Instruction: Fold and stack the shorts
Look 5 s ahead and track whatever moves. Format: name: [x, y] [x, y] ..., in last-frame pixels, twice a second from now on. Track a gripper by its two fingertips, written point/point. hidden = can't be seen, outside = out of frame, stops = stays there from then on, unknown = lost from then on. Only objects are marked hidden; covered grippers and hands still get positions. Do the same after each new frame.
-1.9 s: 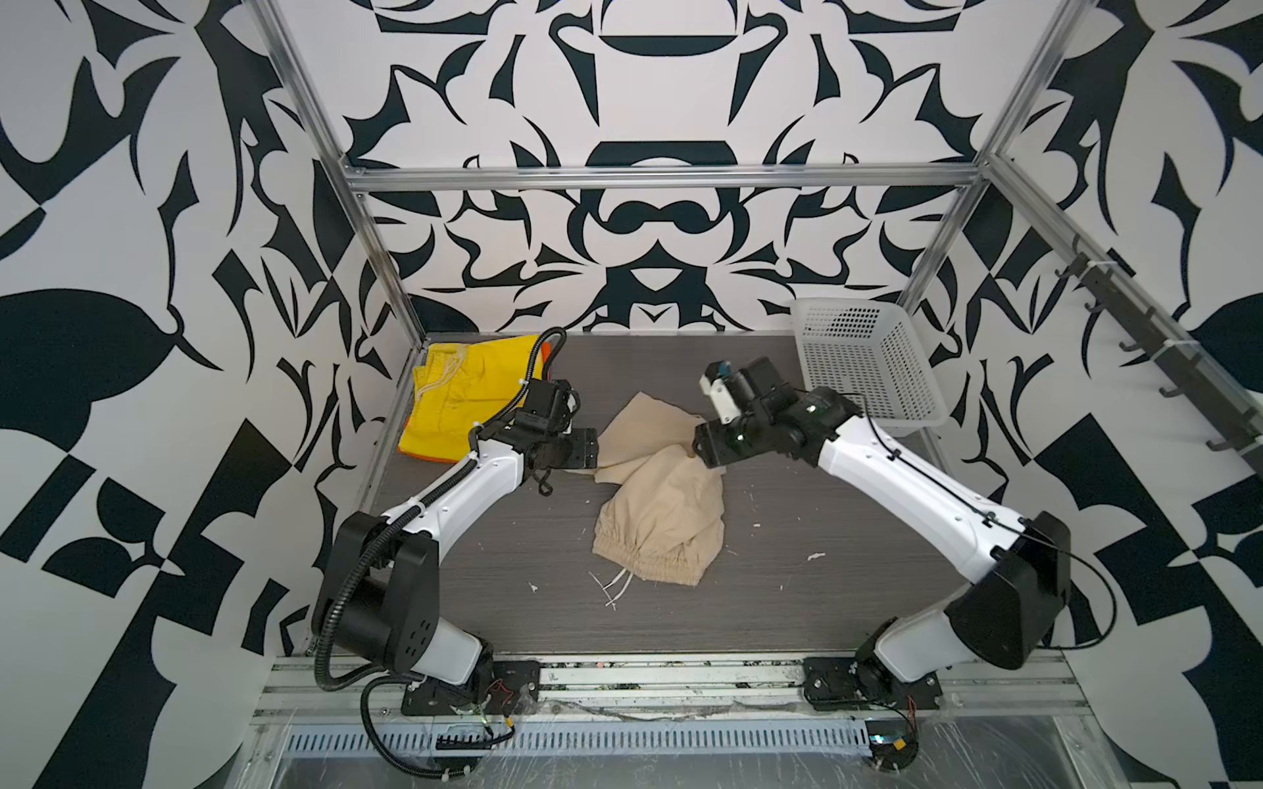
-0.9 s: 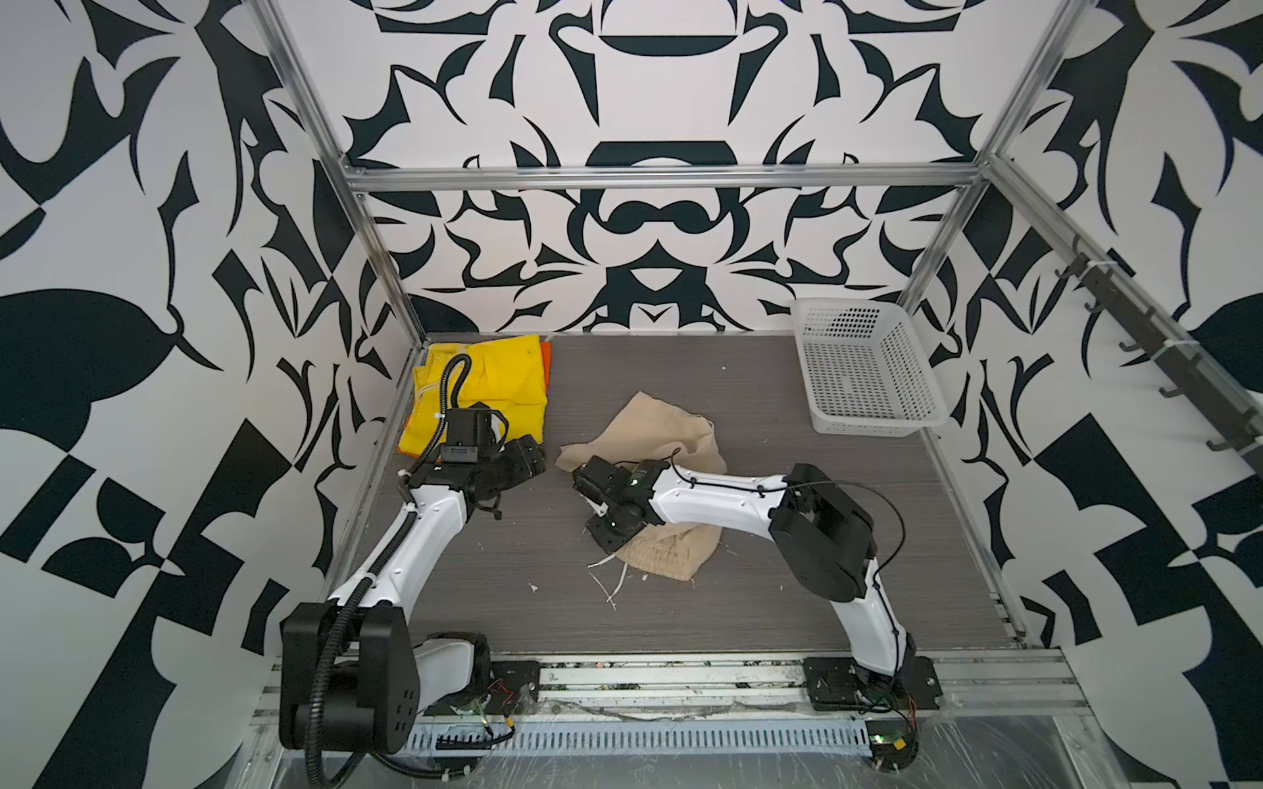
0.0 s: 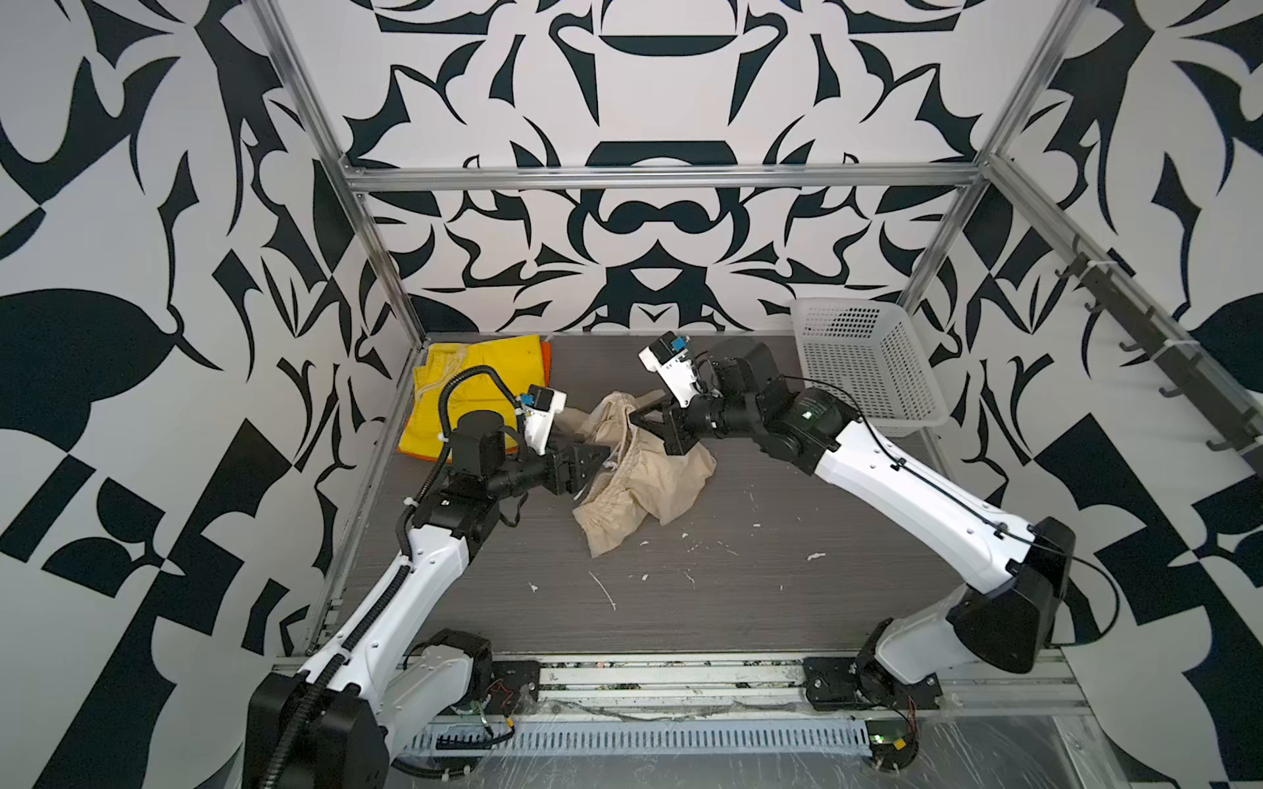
beige drawstring shorts: [637, 469] [646, 434] [650, 419] [652, 417] [659, 413] [675, 404] [566, 486] [526, 511] [533, 509] [541, 507] [645, 460]
robot's left gripper: [583, 438]/[608, 450] [593, 463]/[618, 481] [613, 474]/[637, 497] [646, 476]/[667, 506] [642, 460]/[648, 467] [578, 388]/[581, 391] [510, 338]/[514, 341] [557, 350]/[559, 352] [570, 350]/[573, 353] [577, 350]/[579, 352] [539, 325]/[543, 327]
robot's right gripper: [633, 419]/[633, 419] [665, 370]/[665, 370] [670, 352]/[670, 352] [671, 350]/[672, 350] [697, 335]/[697, 334] [778, 300]/[778, 300] [868, 270]/[869, 270] [681, 401]/[699, 395] [611, 494]/[626, 455] [592, 479]/[596, 471] [705, 379]/[705, 378]

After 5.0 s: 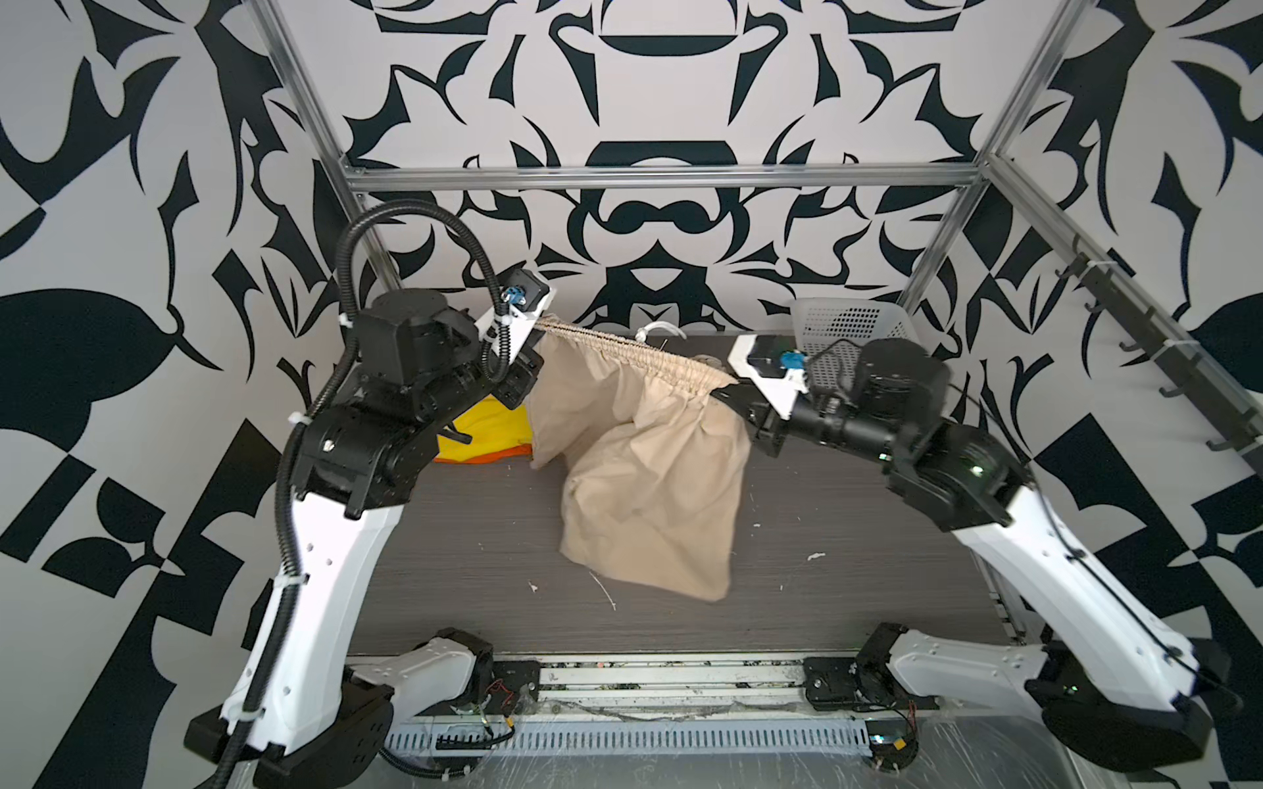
beige drawstring shorts: [645, 460] [667, 454] [637, 371] [647, 394] [648, 441] [667, 466] [687, 479] [680, 471] [672, 463] stops
robot's left gripper: [539, 325]/[542, 327] [545, 316]/[548, 318] [545, 237]/[548, 239] [561, 400]/[563, 403] [622, 528]/[623, 531] [691, 589]/[692, 592] [766, 547]/[781, 575] [676, 503]/[702, 511] [676, 499]/[702, 506] [709, 507]/[733, 524] [687, 499]/[714, 509]
robot's right gripper: [705, 379]/[705, 378] [732, 372]/[732, 371] [706, 267]/[707, 267] [709, 395]/[709, 394] [743, 476]/[757, 456] [767, 500]/[798, 503] [814, 496]/[846, 516] [778, 521]/[805, 540] [756, 448]/[781, 460] [771, 516]/[794, 536] [748, 525]/[763, 540]

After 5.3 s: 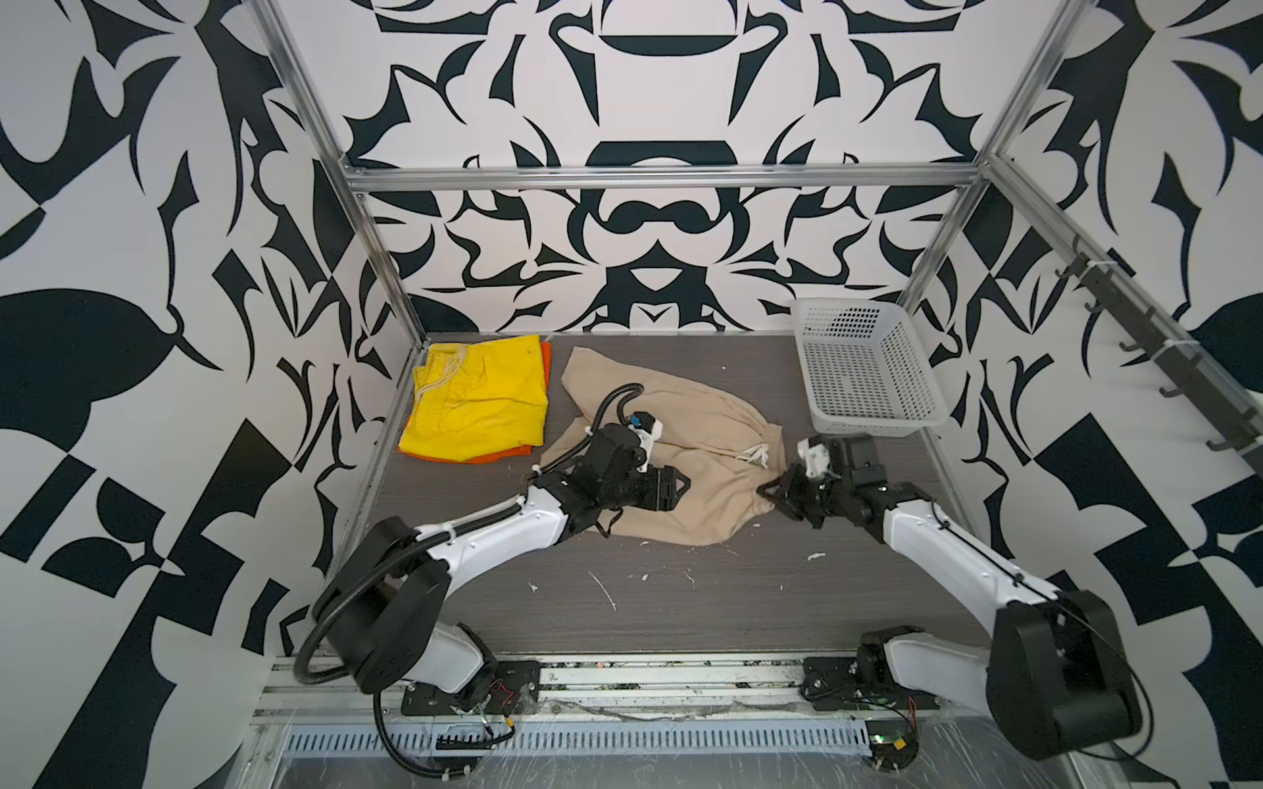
beige drawstring shorts: [667, 452] [686, 454] [699, 464] [702, 464] [705, 465] [706, 466] [705, 466] [705, 466] [705, 466] [703, 460] [706, 453]
robot's left gripper: [660, 479]/[689, 483] [600, 500]/[633, 491] [573, 541]/[608, 527] [590, 498]/[596, 497] [600, 502]/[626, 516] [554, 517]/[587, 515] [564, 551]/[590, 545] [593, 537]/[620, 534] [587, 550]/[614, 547] [594, 538]/[600, 538] [576, 456]/[581, 458]
robot's right gripper: [760, 492]/[762, 494] [805, 470]/[806, 471] [805, 491]/[806, 492] [800, 488]/[801, 489] [803, 503]/[804, 503] [815, 508]/[817, 510] [812, 502]/[815, 504] [812, 500]/[814, 502] [812, 499]/[815, 500] [814, 496]/[815, 497] [798, 470]/[798, 470]

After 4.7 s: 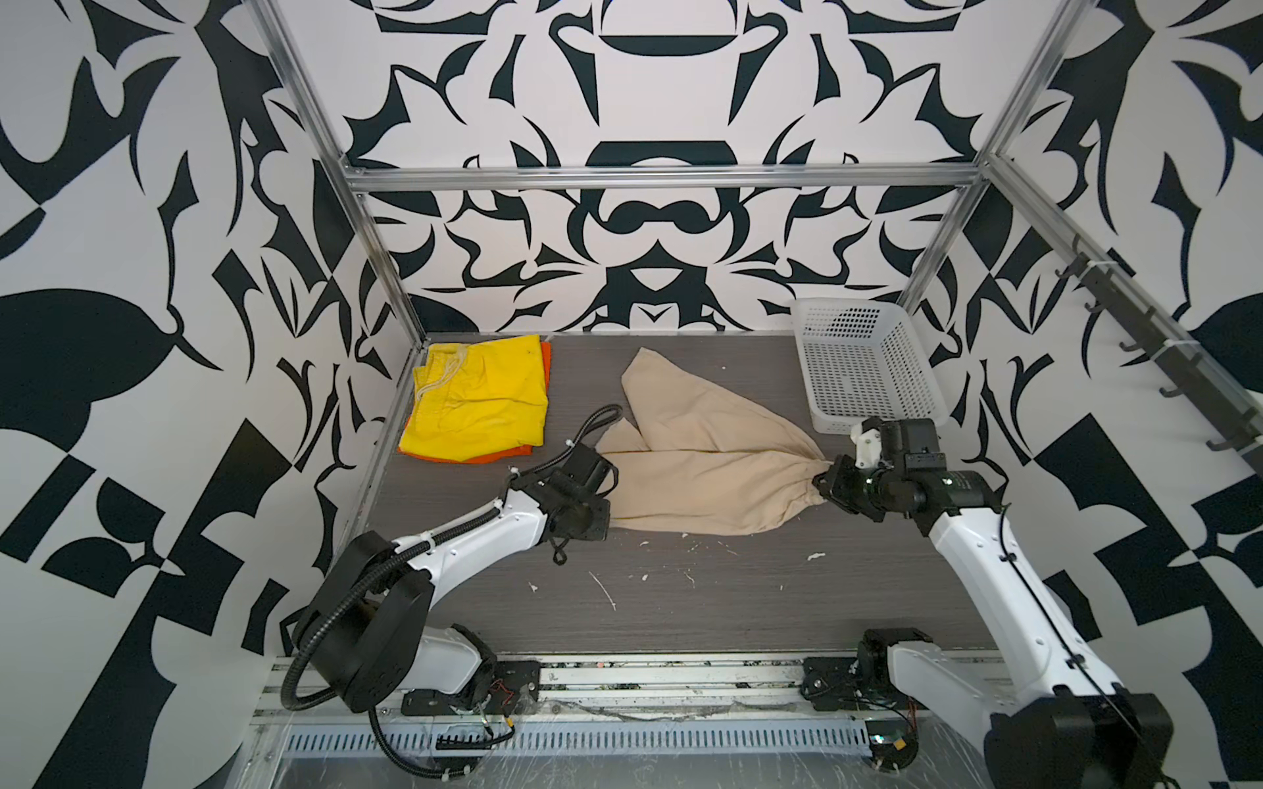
beige drawstring shorts: [703, 456] [708, 452] [701, 462] [695, 464] [696, 464] [697, 464] [697, 464] [697, 449] [697, 428] [678, 393] [658, 357]
robot's left gripper: [589, 520]/[593, 521] [591, 493]/[595, 498] [621, 497]/[641, 527] [568, 499]/[600, 495] [550, 532]/[577, 509] [563, 549]/[572, 516] [586, 548]/[590, 517] [586, 525]/[587, 513] [529, 415]/[530, 414] [453, 319]/[455, 319] [470, 242]/[472, 242]
robot's right gripper: [817, 485]/[817, 485] [797, 481]/[797, 481] [794, 501]/[795, 501] [792, 497]/[792, 497] [812, 490]/[812, 490] [815, 496]/[815, 497] [813, 496]/[814, 496] [813, 494]/[813, 495] [833, 421]/[834, 421] [884, 351]/[884, 351] [773, 271]/[773, 271]

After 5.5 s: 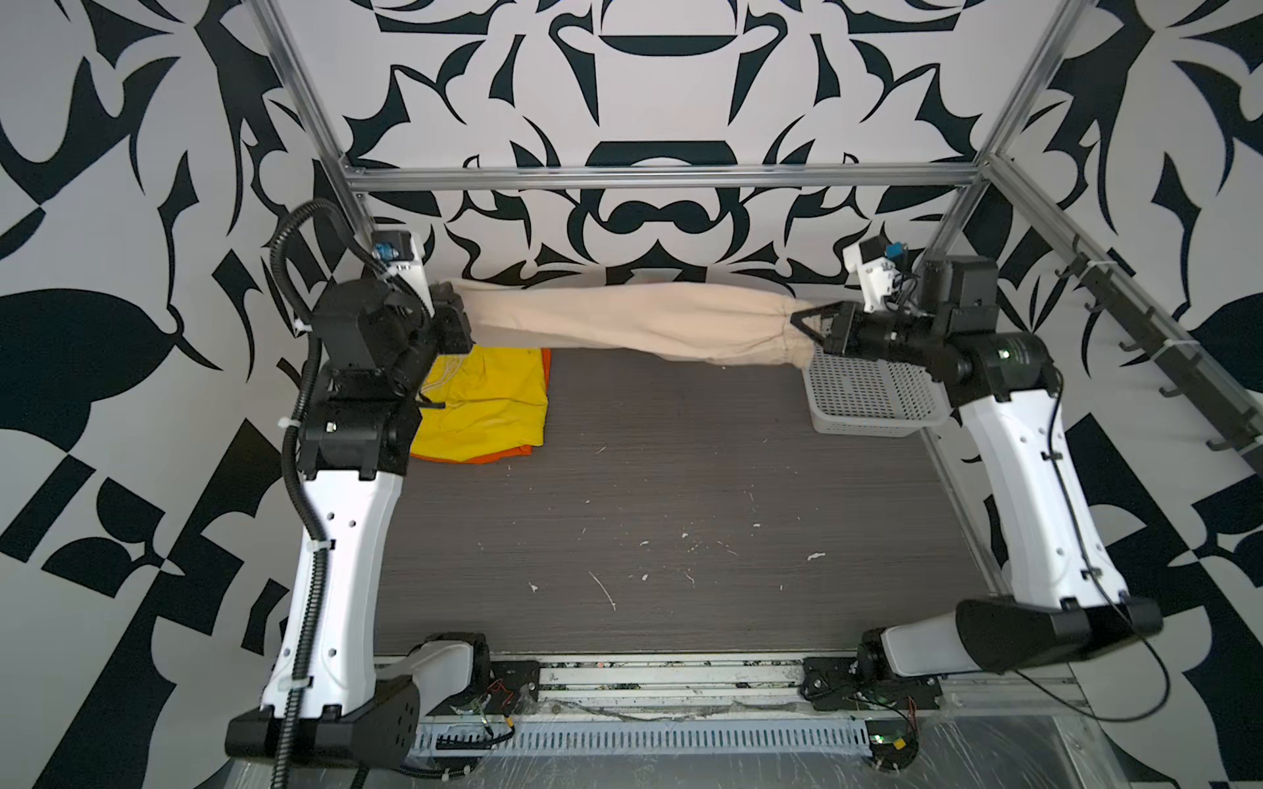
beige drawstring shorts: [639, 322] [667, 441] [666, 472] [664, 457] [669, 449] [676, 448] [689, 453] [699, 458] [697, 464] [689, 491] [689, 505]
robot's left gripper: [450, 290]/[452, 290] [476, 441]/[477, 440] [467, 450]/[469, 450] [526, 346]/[527, 346] [566, 308]/[567, 308] [597, 302]/[598, 303] [633, 307]/[662, 319] [613, 336]/[649, 348] [615, 410]/[646, 408] [580, 496]/[614, 486] [554, 414]/[589, 414]
robot's right gripper: [794, 324]/[795, 325] [761, 516]/[761, 516] [757, 595]/[757, 595] [757, 557]/[757, 557] [766, 536]/[767, 537] [770, 530]/[770, 531] [794, 508]/[805, 541] [787, 470]/[812, 495] [745, 510]/[771, 531] [783, 519]/[810, 541] [727, 456]/[756, 445]

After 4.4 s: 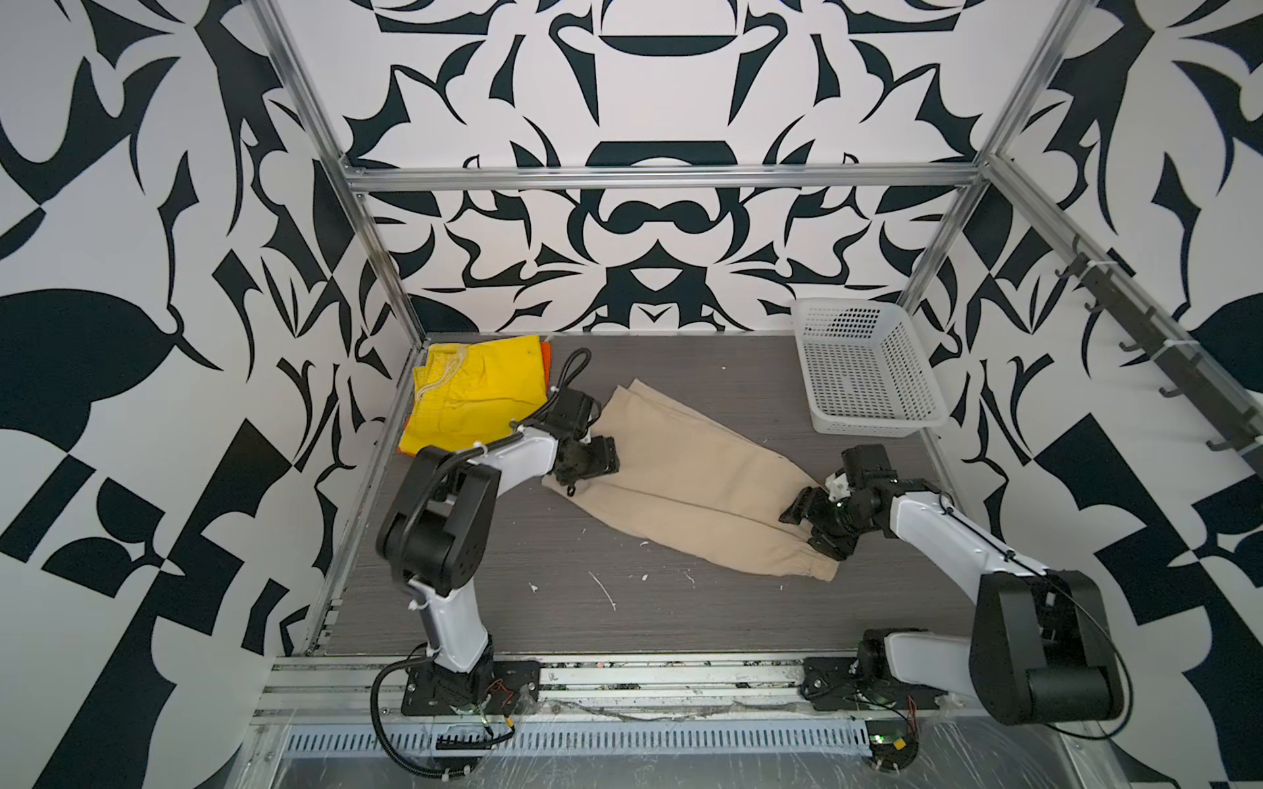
robot's left gripper: [585, 474]/[618, 466] [559, 444]/[595, 439] [580, 386]/[598, 408] [611, 407]/[612, 433] [609, 417]/[610, 420] [613, 378]/[615, 388] [602, 347]/[622, 377] [619, 460]/[651, 465] [582, 466]/[616, 463] [665, 442]/[698, 460] [796, 545]/[802, 589]
robot's right gripper: [780, 520]/[807, 543] [744, 464]/[774, 460] [695, 437]/[720, 422] [739, 454]/[765, 452] [783, 484]/[804, 494] [784, 507]/[807, 519] [795, 464]/[819, 476] [769, 498]/[790, 512] [774, 507]/[797, 522] [839, 446]/[861, 467] [869, 478]/[881, 507]

